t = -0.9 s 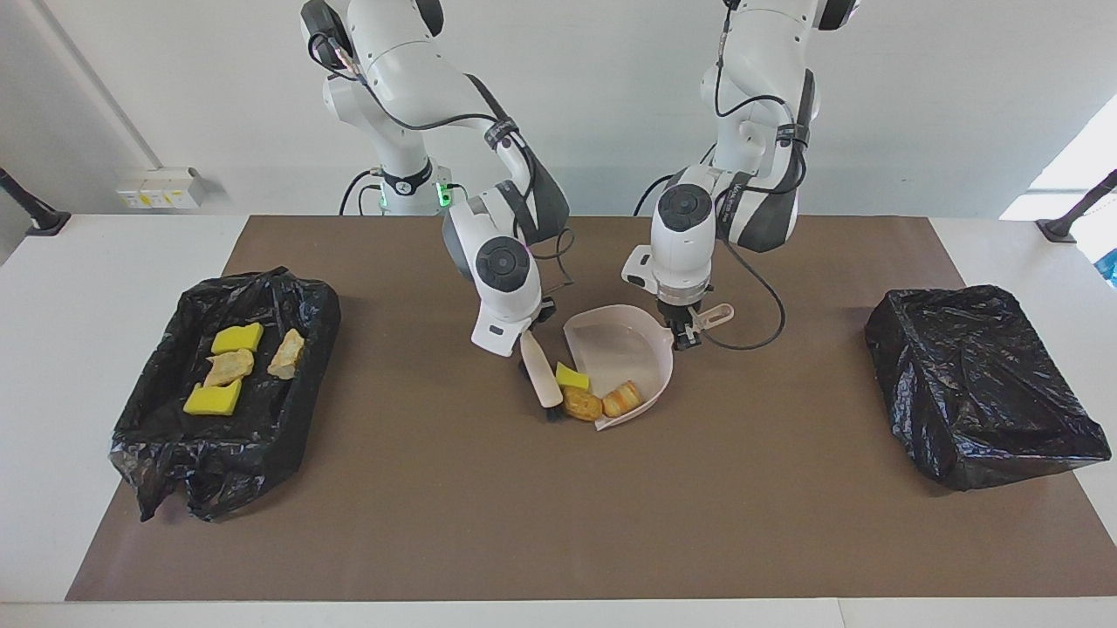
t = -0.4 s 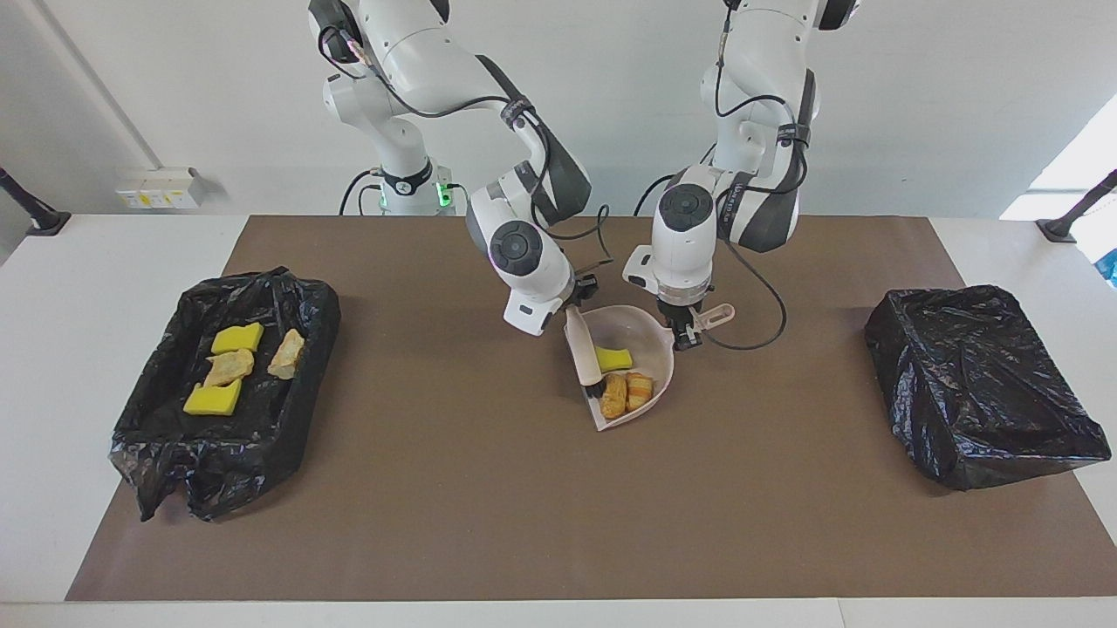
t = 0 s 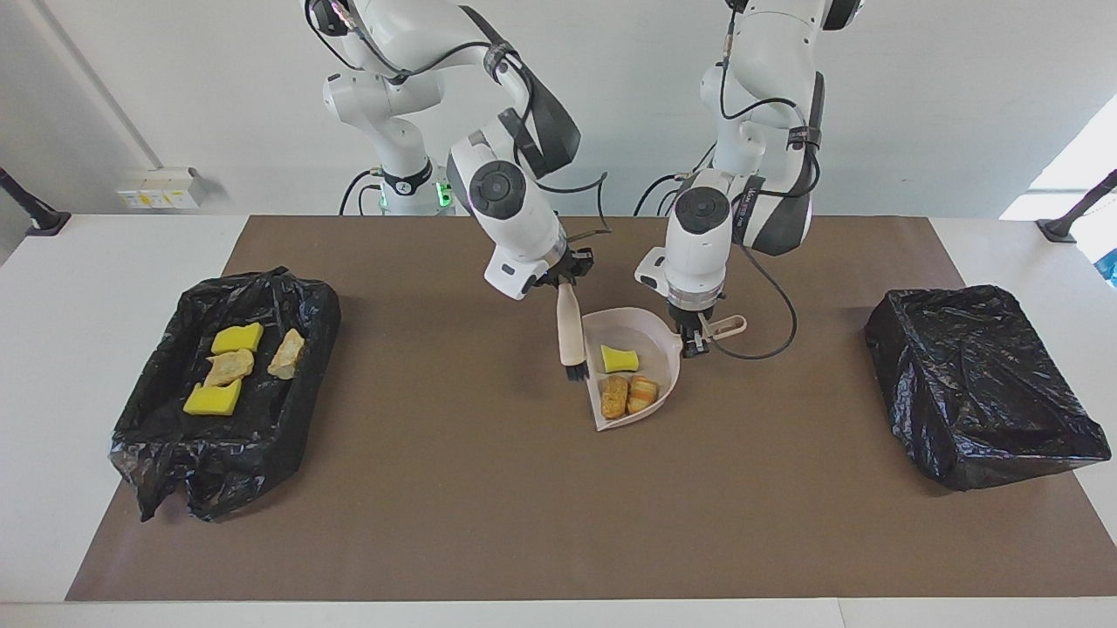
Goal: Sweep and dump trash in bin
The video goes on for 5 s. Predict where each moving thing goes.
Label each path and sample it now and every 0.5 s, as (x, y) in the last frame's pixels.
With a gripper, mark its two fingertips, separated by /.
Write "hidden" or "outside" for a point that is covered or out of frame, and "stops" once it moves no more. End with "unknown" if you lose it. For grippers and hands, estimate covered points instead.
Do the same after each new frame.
beige hand brush: (569, 323) (540, 285) (568, 262) (572, 270) (579, 276) stops
beige dustpan: (635, 361) (680, 365) (788, 353) (928, 322) (1027, 321) (1049, 326) (1052, 327) (1067, 307) (1066, 299) (1059, 301) (951, 323)
yellow sponge piece: (620, 358) (663, 359) (770, 346) (911, 313) (1009, 309) (1030, 316) (1018, 322) (1033, 311) (998, 322) (1008, 346) (1011, 349)
golden-brown nugget: (614, 398) (650, 398) (758, 382) (919, 351) (1020, 350) (1024, 361) (954, 384) (946, 384) stops
striped bread piece: (640, 394) (678, 398) (789, 384) (949, 355) (1054, 351) (1063, 361) (1004, 387) (975, 385) (963, 384) stops
robot's left gripper: (682, 343)/(687, 356) (730, 355)/(733, 370) (845, 346)/(850, 361) (985, 304)/(998, 318) (1095, 296)/(1111, 309) outside outside outside outside outside (1023, 273)/(1036, 290)
robot's right gripper: (559, 286)/(571, 283) (538, 244)/(551, 245) (561, 226)/(573, 226) (566, 242)/(577, 241) (573, 251)/(584, 250) (560, 271)/(601, 268) (468, 321)/(518, 325) (325, 290)/(382, 299) (282, 209)/(340, 219) (276, 208)/(335, 215) (269, 207)/(328, 213)

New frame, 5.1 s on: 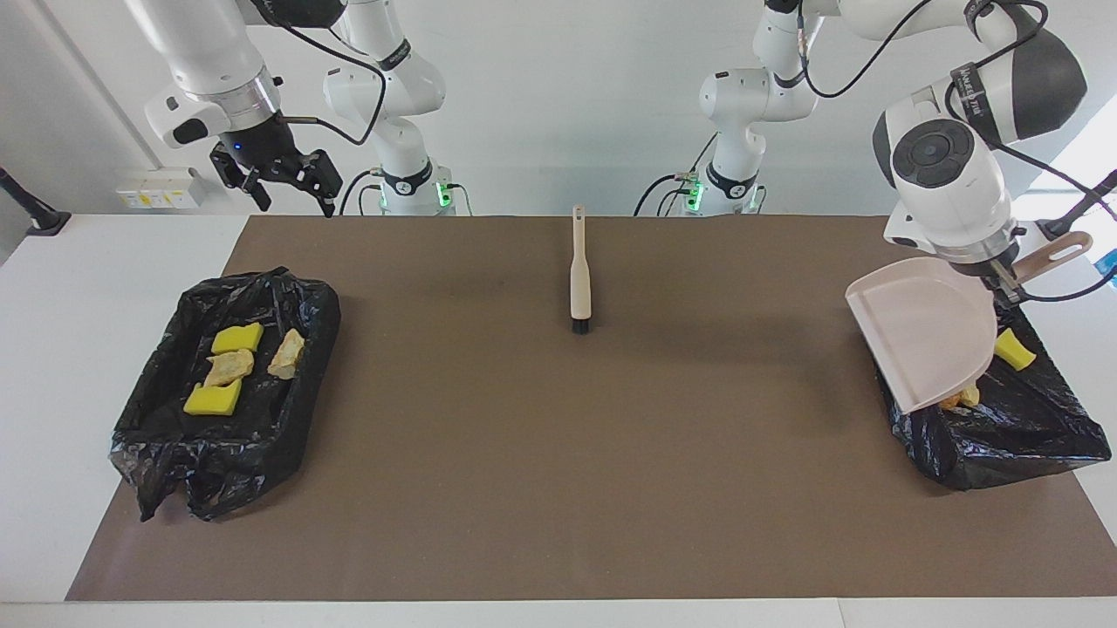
beige dustpan: (934, 326) (796, 365) (687, 394) (629, 418) (603, 440) (591, 448) stops
robot's left gripper: (1002, 280)/(1014, 297) (827, 326)/(841, 339) (707, 334)/(723, 343) (633, 363)/(652, 366) (585, 392)/(603, 391) (581, 398)/(598, 398) (578, 391)/(615, 393) (675, 342)/(729, 338) (789, 284)/(849, 286) (870, 215)/(939, 219) (876, 202)/(944, 206)
robot's right gripper: (269, 207)/(328, 213) (260, 208)/(321, 211) (250, 208)/(311, 211) (256, 208)/(316, 211) (256, 208)/(317, 211) (254, 210)/(315, 213) (252, 211)/(313, 215) (243, 219)/(304, 224) stops

